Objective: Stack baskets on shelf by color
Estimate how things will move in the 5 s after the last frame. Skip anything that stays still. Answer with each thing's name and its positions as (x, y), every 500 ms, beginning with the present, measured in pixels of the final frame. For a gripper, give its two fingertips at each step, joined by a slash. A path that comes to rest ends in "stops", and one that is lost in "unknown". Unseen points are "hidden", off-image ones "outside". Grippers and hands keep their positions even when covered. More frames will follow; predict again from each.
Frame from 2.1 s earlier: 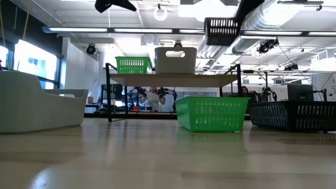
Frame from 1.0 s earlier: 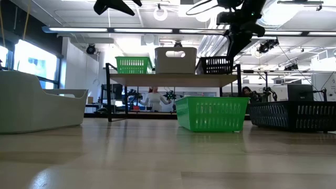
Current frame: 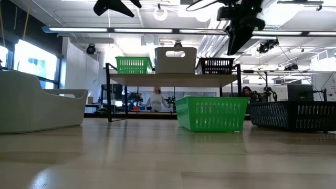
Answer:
grey plastic bin with handles: (33, 102) (33, 102) (33, 102) (33, 102) (33, 102) (33, 102) (33, 102) (35, 102) (48, 38) (131, 0) (144, 0)
robot's left gripper: (134, 16)/(141, 9) (126, 23)/(132, 16) (102, 21)/(103, 12) (62, 13)/outside (25, 41)/(5, 28) (12, 70)/outside (8, 106)/outside outside (59, 30)/(59, 30) outside outside
robot's right gripper: (227, 57)/(226, 57) (226, 40)/(225, 42) (226, 30)/(226, 33) (230, 18)/(231, 23) (232, 10)/(233, 15) (230, 10)/(232, 15) (231, 11)/(232, 15) (231, 10)/(232, 15) (230, 11)/(232, 15) (228, 13)/(230, 17) (218, 19)/(220, 22)

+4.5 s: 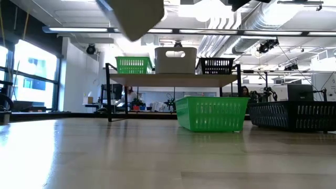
grey plastic bin with handles: (131, 0) (144, 0) (156, 0) (161, 14) (169, 25) (169, 33) (168, 35) (168, 38) (171, 46) stops
robot's left gripper: outside outside (162, 2)/(162, 2) (165, 11)/(165, 11) (171, 26)/(171, 26) (168, 35)/(168, 35) (167, 36)/(167, 36) (167, 36)/(167, 36) (168, 36)/(168, 35) (169, 35)/(169, 35) (170, 41)/(170, 41)
robot's right gripper: (228, 13)/(230, 17) (218, 19)/(220, 22) (211, 30)/(214, 31) (212, 33)/(215, 34) (215, 34)/(217, 36) (216, 35)/(219, 37) (216, 35)/(219, 37) (216, 35)/(219, 37) (218, 36)/(221, 38) stops

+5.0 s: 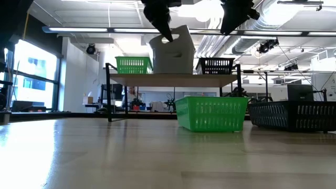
grey plastic bin with handles: (172, 47) (171, 40) (169, 35) (169, 40) (169, 47) (170, 53) (170, 55) stops
robot's left gripper: (170, 41)/(170, 41) (170, 37)/(170, 37) (165, 31)/(165, 31) (165, 37)/(165, 37) (166, 40)/(166, 40) (166, 40)/(166, 40) (164, 41)/(164, 41) (161, 27)/(162, 28) (143, 36)/(146, 35) (143, 42)/(147, 41) (146, 47)/(150, 47)

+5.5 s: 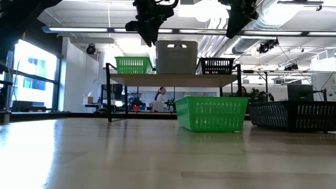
black slotted basket: (300, 116) (300, 116) (300, 116) (300, 116) (300, 116) (300, 116) (300, 116) (300, 116) (300, 107) (299, 97) (269, 67)
robot's left gripper: (149, 46)/(153, 45) (147, 26)/(150, 25) (138, 23)/(140, 22) (115, 13)/(117, 10) outside outside outside outside outside outside outside
robot's right gripper: (224, 41)/(226, 41) (232, 41)/(234, 42) (251, 31)/(251, 33) (273, 16)/(272, 20) (302, 8)/(299, 16) (299, 26)/(289, 30) (311, 64)/(298, 66) (321, 106)/(307, 104) (315, 118)/(314, 117) (303, 88)/(303, 88) (259, 38)/(259, 38)

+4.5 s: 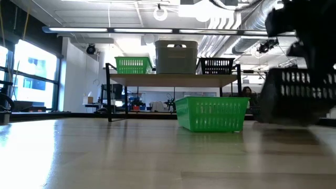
black slotted basket: (299, 97) (269, 67) (240, 37) (224, 26) (222, 37) (217, 49) (217, 57) (217, 60) (216, 63) (216, 64) (216, 66)
robot's left gripper: outside outside (106, 2)/outside (116, 18)/(118, 15) (118, 26)/(121, 25) stops
robot's right gripper: (303, 88)/(303, 88) (259, 38)/(259, 38) (229, 19)/(229, 19) (224, 29)/(224, 29) (223, 38)/(223, 38) (217, 51)/(217, 51) (220, 58)/(220, 58) (222, 58)/(220, 57) (224, 47)/(222, 46) (218, 48)/(217, 48) (217, 56)/(216, 55)

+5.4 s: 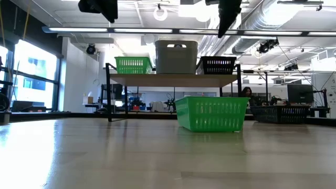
green slotted basket: hidden hidden hidden hidden hidden hidden hidden hidden hidden (28, 62) (96, 24)
robot's left gripper: (115, 23)/(118, 21) outside outside outside outside outside outside outside outside (58, 31)/(58, 30) (110, 7)/(110, 7)
robot's right gripper: (216, 40)/(216, 40) (219, 36)/(220, 37) (219, 28)/(220, 30) (221, 23)/(222, 25) (222, 21)/(223, 24) (226, 17)/(226, 20) (228, 14)/(227, 18) (228, 14)/(228, 18) (228, 15)/(228, 18) (229, 15)/(228, 19) (227, 17)/(227, 20)

